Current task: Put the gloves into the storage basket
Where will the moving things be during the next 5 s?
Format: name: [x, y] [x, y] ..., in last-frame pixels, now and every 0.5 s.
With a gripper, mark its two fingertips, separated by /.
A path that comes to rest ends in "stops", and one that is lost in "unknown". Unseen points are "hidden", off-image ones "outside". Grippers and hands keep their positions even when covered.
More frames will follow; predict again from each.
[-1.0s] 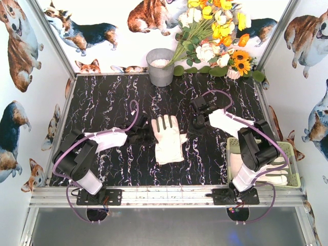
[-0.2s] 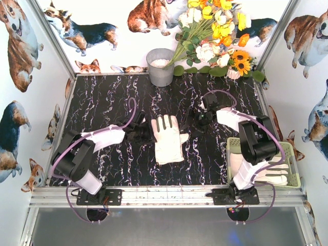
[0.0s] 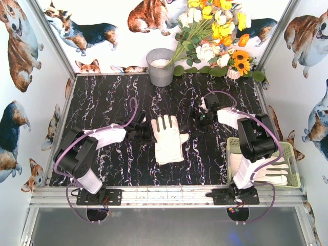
white work glove: [168, 140] [168, 140] [168, 140] [186, 131] [214, 122] [248, 132] [258, 149] [257, 157] [257, 161] [258, 163] [258, 163]
left gripper: [156, 142]/[153, 133] [156, 143]/[153, 135] [156, 143]/[153, 135] [145, 135]/[148, 129] [132, 129]/[140, 126] [121, 129]/[130, 127] [116, 130]/[126, 128] [115, 132]/[125, 130] stops
right gripper: [182, 128]/[195, 134] [173, 133]/[188, 135] [171, 139]/[177, 138] [190, 130]/[196, 130] [218, 120]/[223, 121] [252, 131]/[255, 134] [260, 149]/[264, 152] [258, 158]/[261, 161] [255, 164]/[259, 167] [254, 169]/[257, 172] [257, 170]/[263, 171]

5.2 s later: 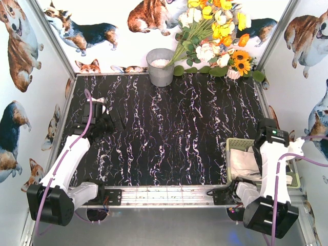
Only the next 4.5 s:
white work glove: [258, 163] [258, 163] [258, 162] [259, 157] [259, 154] [258, 151] stops
white work glove: [259, 168] [259, 168] [259, 166] [259, 161] [259, 158] [258, 155] stops
light green storage basket: [262, 163] [262, 163] [263, 161] [263, 156] [263, 152] [262, 150] stops
left gripper: [113, 132]/[124, 130] [113, 132]/[124, 130] [113, 131]/[123, 129] [113, 130]/[123, 128] [113, 130]/[123, 127] [113, 129]/[124, 126] [113, 129]/[124, 126] [107, 125]/[118, 122] [98, 124]/[116, 124] [87, 128]/[118, 134]
right gripper: [259, 170]/[268, 170] [256, 173]/[265, 172] [254, 171]/[262, 170] [253, 163]/[261, 161] [251, 158]/[260, 158] [249, 154]/[259, 157] [246, 157]/[256, 160] [244, 135]/[253, 141] [236, 121]/[252, 127] [225, 125]/[254, 130]

